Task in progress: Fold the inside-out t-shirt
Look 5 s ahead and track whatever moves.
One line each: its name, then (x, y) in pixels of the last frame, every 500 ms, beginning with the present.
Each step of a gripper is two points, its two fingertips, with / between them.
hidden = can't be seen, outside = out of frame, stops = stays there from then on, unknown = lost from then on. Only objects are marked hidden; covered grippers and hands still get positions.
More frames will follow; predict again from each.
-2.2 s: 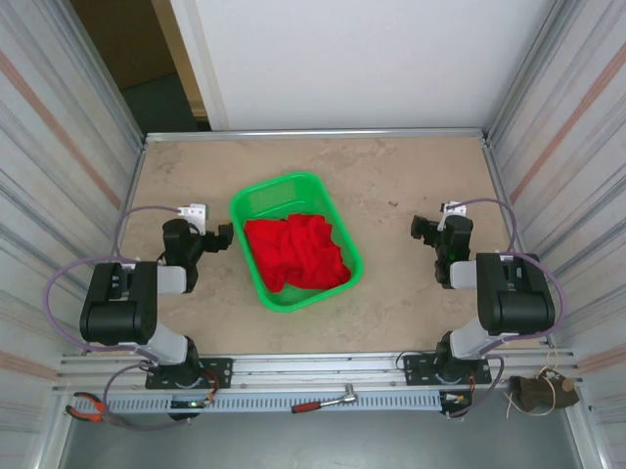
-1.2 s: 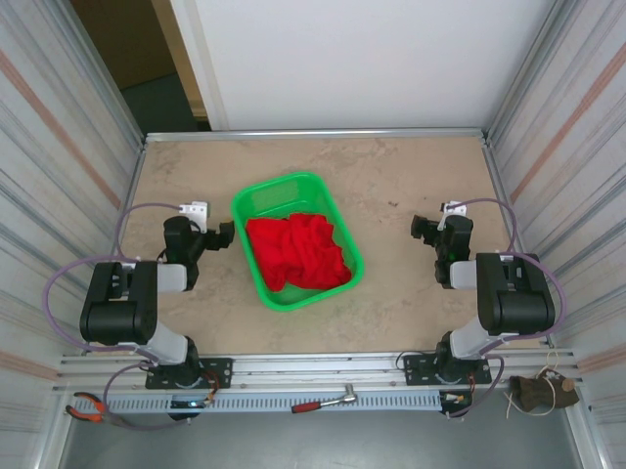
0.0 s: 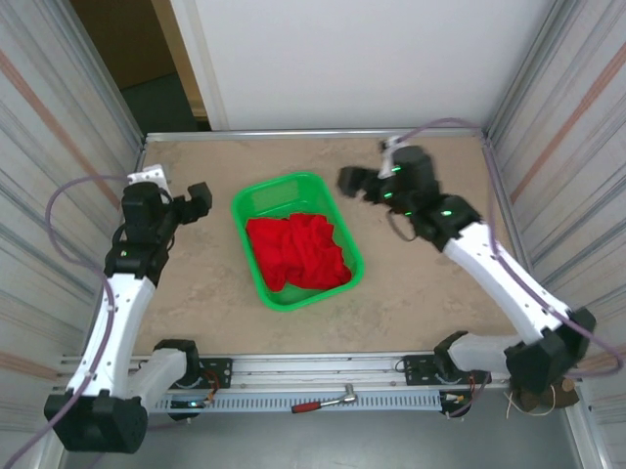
green plastic basket: (297, 240) (297, 240) (336, 227) (406, 205) (452, 191) (454, 190) (457, 183) (461, 175) (463, 168) stops
red t-shirt: (297, 252) (297, 252) (339, 240) (403, 220) (447, 205) (448, 201) (451, 194) (455, 186) (457, 180) (455, 179) (465, 163)
robot's left gripper: (165, 197)/(201, 187) (139, 221)/(170, 199) (147, 220)/(177, 198) (165, 230)/(190, 207) (175, 228)/(197, 205) (188, 227)/(212, 207) (194, 230)/(219, 211) (194, 231)/(218, 212) (198, 232)/(222, 213) (202, 232)/(225, 213) (206, 232)/(229, 213)
robot's right gripper: (344, 174)/(375, 178) (213, 271)/(246, 255) (286, 253)/(313, 241) (380, 203)/(409, 203) (401, 181)/(432, 184) (374, 236)/(405, 246) (390, 230)/(418, 247) (408, 210)/(433, 228) (441, 159)/(466, 181) (454, 175)/(468, 189) (482, 120)/(483, 121)

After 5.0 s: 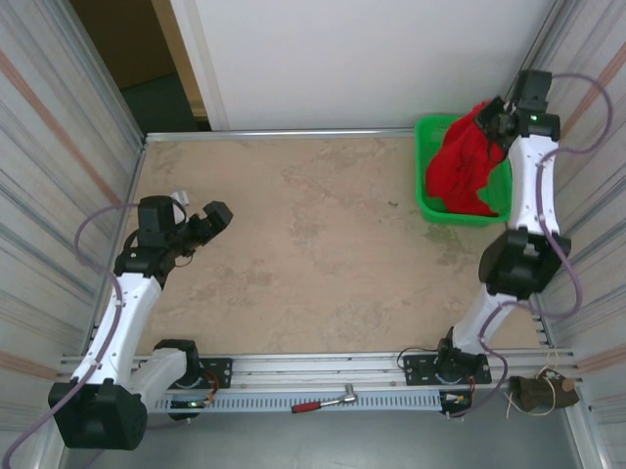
red t-shirt: (465, 163) (380, 137) (319, 217) (320, 215) (320, 215) (320, 215) (322, 205) (329, 208) (334, 213) (340, 209) (308, 132)
robot's left gripper: (205, 232)/(229, 213) (205, 228)/(229, 209) (206, 228)/(230, 210) (246, 245)/(273, 234) (250, 238)/(277, 226) (249, 237)/(276, 225) (248, 238)/(275, 225) (245, 224)/(268, 212) (256, 230)/(278, 218) (285, 225)/(287, 224) (197, 99)/(197, 98)
robot's right gripper: (482, 122)/(483, 123) (397, 83)/(398, 84) (342, 165)/(366, 174) (399, 184)/(420, 199) (358, 189)/(380, 198) (349, 206)/(370, 207) (357, 150)/(357, 150) (386, 116)/(386, 116) (391, 123)/(392, 123) (407, 127)/(407, 127) (469, 80)/(469, 80)

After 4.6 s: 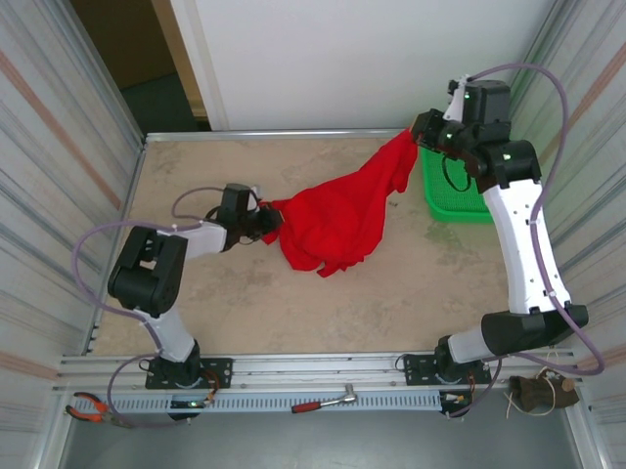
red t-shirt: (341, 208) (299, 113) (311, 156) (340, 252) (342, 251) (342, 251) (337, 243) (307, 211) (307, 211) (313, 191) (318, 170)
robot's left gripper: (282, 219)/(283, 219) (181, 79)/(181, 79) (188, 103)/(189, 102) (233, 196)/(248, 183) (270, 265)/(292, 258) (277, 272)/(300, 265) (285, 241)/(285, 241) (244, 194)/(261, 186) (267, 279)/(290, 280) (275, 291)/(283, 293) (205, 136)/(205, 136)
robot's right gripper: (417, 125)/(418, 125) (470, 73)/(470, 74) (467, 86)/(467, 87) (401, 125)/(401, 125) (396, 123)/(396, 123) (396, 125)/(396, 125) (400, 145)/(400, 145) (389, 184)/(389, 184) (391, 182)/(391, 182) (398, 178)/(399, 178) (449, 111)/(449, 111)

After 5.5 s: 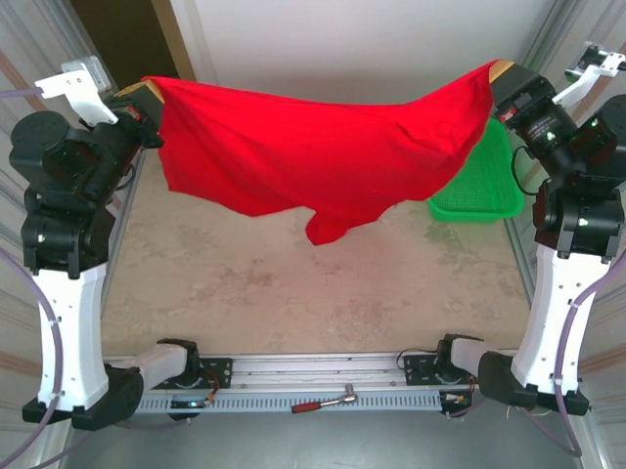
red t-shirt: (324, 149) (320, 126) (308, 107) (306, 183) (304, 208) (303, 209) (303, 212) (302, 224) (300, 225) (299, 225) (306, 225)
robot's left gripper: (154, 83)/(155, 83) (196, 90)/(197, 89) (163, 71)/(164, 71) (250, 259)/(250, 259) (240, 219)/(267, 218) (237, 199)/(257, 191) (221, 223)/(238, 209) (228, 274)/(241, 256) (237, 271)/(255, 254) (246, 244)/(266, 231) (249, 271)/(267, 257)
robot's right gripper: (500, 65)/(500, 65) (430, 38)/(430, 39) (436, 37)/(436, 37) (397, 226)/(398, 226) (388, 200)/(409, 210) (345, 214)/(361, 222) (366, 215)/(380, 225) (372, 199)/(386, 210) (364, 186)/(381, 194) (325, 237)/(342, 242) (352, 225)/(368, 232)

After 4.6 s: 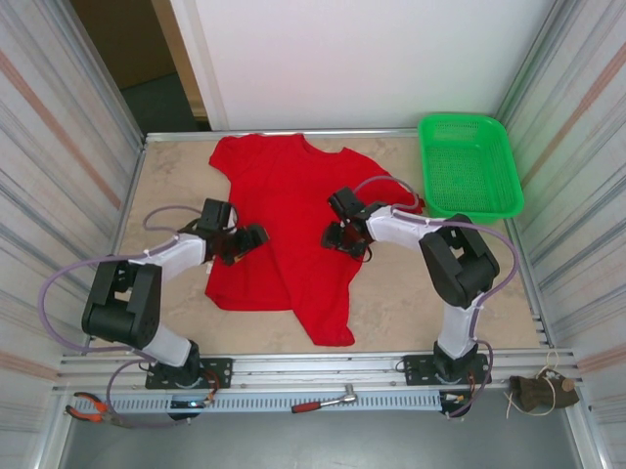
red t-shirt: (299, 225) (308, 225) (314, 224) (320, 223) (322, 223) stops
robot's left gripper: (245, 252)/(265, 240) (252, 276)/(270, 263) (256, 251)/(278, 244) (308, 288)/(322, 301) (317, 293)/(327, 306) (319, 299)/(325, 306) (324, 288)/(325, 288) (321, 281)/(328, 287) (314, 290)/(325, 303) (308, 297)/(315, 304) (315, 291)/(315, 292)
robot's right gripper: (327, 244)/(345, 249) (357, 219)/(373, 227) (375, 215)/(392, 223) (398, 241)/(420, 259) (390, 236)/(410, 257) (389, 236)/(407, 257) (372, 242)/(391, 261) (348, 261)/(368, 282) (357, 276)/(372, 295) (359, 275)/(373, 294) (349, 279)/(364, 297)

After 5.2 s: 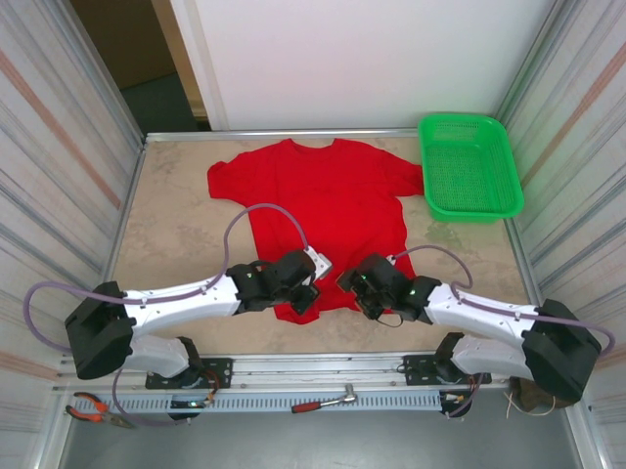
robot's left gripper: (315, 290)/(315, 290) (313, 284)/(314, 284) (313, 282)/(313, 282) (311, 281)/(312, 282) (311, 280)/(311, 281) (310, 279)/(311, 279) (302, 273)/(318, 292) (328, 286)/(344, 312) (334, 287)/(340, 295) (315, 242)/(316, 243) (317, 259)/(318, 259)
robot's right gripper: (341, 284)/(356, 300) (327, 285)/(345, 307) (320, 267)/(339, 293) (309, 268)/(325, 295) (317, 273)/(329, 303) (335, 269)/(336, 271) (343, 262)/(344, 263) (346, 263)/(346, 263) (353, 260)/(354, 260) (352, 251)/(358, 266) (316, 300)/(316, 300)

